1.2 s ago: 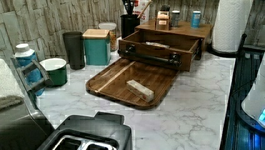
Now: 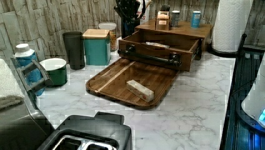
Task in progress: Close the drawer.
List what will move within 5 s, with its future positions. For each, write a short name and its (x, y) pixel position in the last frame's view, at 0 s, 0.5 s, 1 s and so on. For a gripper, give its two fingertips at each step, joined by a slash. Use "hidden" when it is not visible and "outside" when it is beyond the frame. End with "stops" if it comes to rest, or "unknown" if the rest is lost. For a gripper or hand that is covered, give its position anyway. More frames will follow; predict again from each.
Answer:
wooden drawer with black handle: (159, 49) (159, 49) (159, 49) (159, 49) (160, 49) (162, 46) (166, 43) (169, 41) (171, 39) stops
black robot gripper: (128, 34)/(130, 34) (129, 48)/(131, 48) (132, 60)/(135, 60) (136, 66)/(138, 66) (138, 65)/(140, 65) (142, 61)/(144, 61) (147, 57)/(149, 57) (152, 52)/(154, 52) (154, 50)/(157, 50) stops

